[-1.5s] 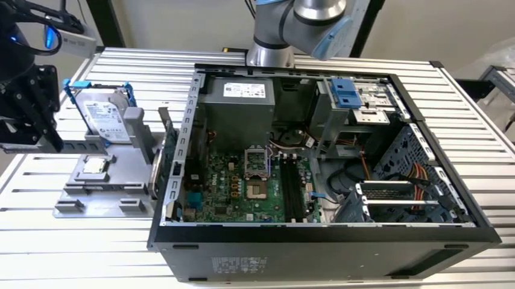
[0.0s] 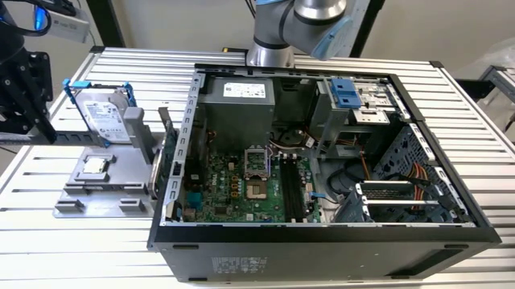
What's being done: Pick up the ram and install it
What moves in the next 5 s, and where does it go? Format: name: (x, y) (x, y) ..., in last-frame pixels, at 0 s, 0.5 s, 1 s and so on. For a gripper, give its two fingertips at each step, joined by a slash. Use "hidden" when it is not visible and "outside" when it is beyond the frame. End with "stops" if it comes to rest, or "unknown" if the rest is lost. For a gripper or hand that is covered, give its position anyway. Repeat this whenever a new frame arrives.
RAM stick: (47, 139) (45, 136) (44, 135) (43, 134) (45, 134) (46, 134) (48, 134) (53, 134) (59, 134) (65, 134) (71, 134)
gripper: (48, 139)/(48, 139) (46, 136)/(46, 136) (45, 135)/(45, 135) (44, 134)/(44, 134) (44, 134)/(44, 134) (45, 134)/(45, 134) (51, 134)/(51, 134) (56, 134)/(56, 134) (62, 135)/(62, 135) (68, 135)/(68, 135) (73, 135)/(73, 135)

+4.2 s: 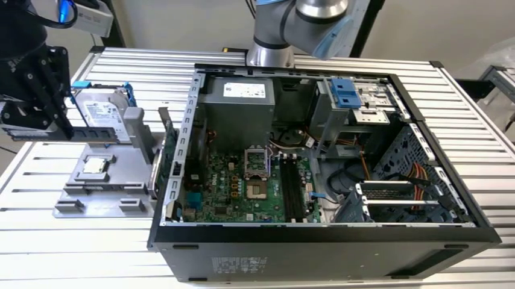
RAM stick: (62, 134) (68, 134) (73, 134) (78, 134) (83, 134) (89, 134) (94, 134) (99, 134) (104, 134) (109, 134) (115, 134)
gripper: (65, 135)/(65, 135) (70, 135)/(70, 135) (75, 135)/(75, 135) (80, 135)/(80, 135) (84, 135)/(84, 135) (90, 135)/(90, 135) (96, 135)/(96, 135) (101, 135)/(101, 135) (107, 135)/(107, 135) (112, 135)/(112, 135) (118, 135)/(118, 135)

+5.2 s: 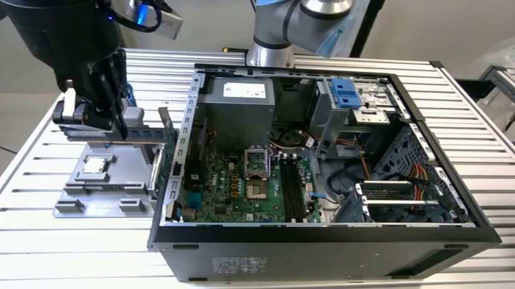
RAM stick: (117, 134) (123, 135) (128, 135) (134, 135) (139, 135) (146, 135) (153, 135) (161, 135) (169, 135) (177, 135) (184, 136)
gripper: (120, 135)/(120, 135) (127, 135)/(127, 135) (133, 135)/(133, 135) (139, 135)/(139, 135) (144, 136)/(144, 136) (150, 136)/(150, 136) (158, 136)/(158, 136) (166, 136)/(166, 136) (172, 136)/(172, 136) (182, 136)/(182, 136) (190, 136)/(190, 136)

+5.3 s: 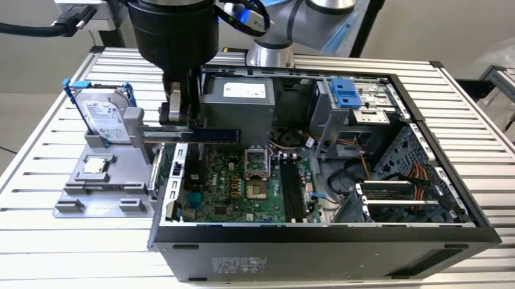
RAM stick: (189, 136) (194, 136) (199, 136) (205, 136) (211, 136) (216, 136) (222, 136) (227, 136) (233, 136) (240, 136) (247, 136)
gripper: (192, 136)/(192, 136) (196, 136)/(196, 136) (201, 136)/(201, 136) (207, 136)/(207, 136) (213, 136)/(213, 136) (219, 136)/(219, 136) (224, 137)/(224, 137) (229, 137)/(229, 137) (235, 137)/(235, 137) (242, 137)/(242, 137) (248, 137)/(248, 137)

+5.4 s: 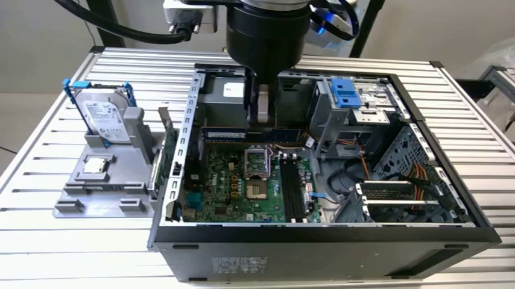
RAM stick: (252, 136) (257, 136) (262, 136) (267, 136) (272, 136) (277, 136) (283, 136) (287, 136) (292, 136) (296, 136) (301, 136)
gripper: (253, 137)/(253, 137) (259, 137)/(259, 137) (264, 137)/(264, 137) (269, 137)/(269, 137) (273, 137)/(273, 137) (278, 137)/(278, 137) (283, 137)/(283, 137) (288, 137)/(288, 137) (292, 137)/(292, 137) (296, 137)/(296, 137) (300, 137)/(300, 137)

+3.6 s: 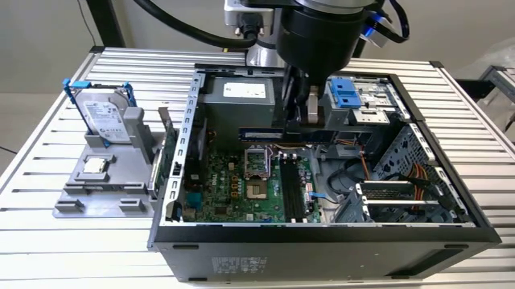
RAM stick: (288, 136) (293, 136) (297, 136) (302, 136) (306, 136) (311, 136) (315, 136) (319, 136) (324, 136) (328, 136) (330, 136)
gripper: (288, 137)/(288, 137) (293, 137)/(293, 137) (297, 137)/(297, 137) (301, 137)/(301, 137) (306, 137)/(306, 137) (310, 138)/(310, 138) (314, 138)/(314, 138) (318, 138)/(318, 138) (322, 138)/(322, 138) (326, 138)/(326, 138) (328, 138)/(328, 138)

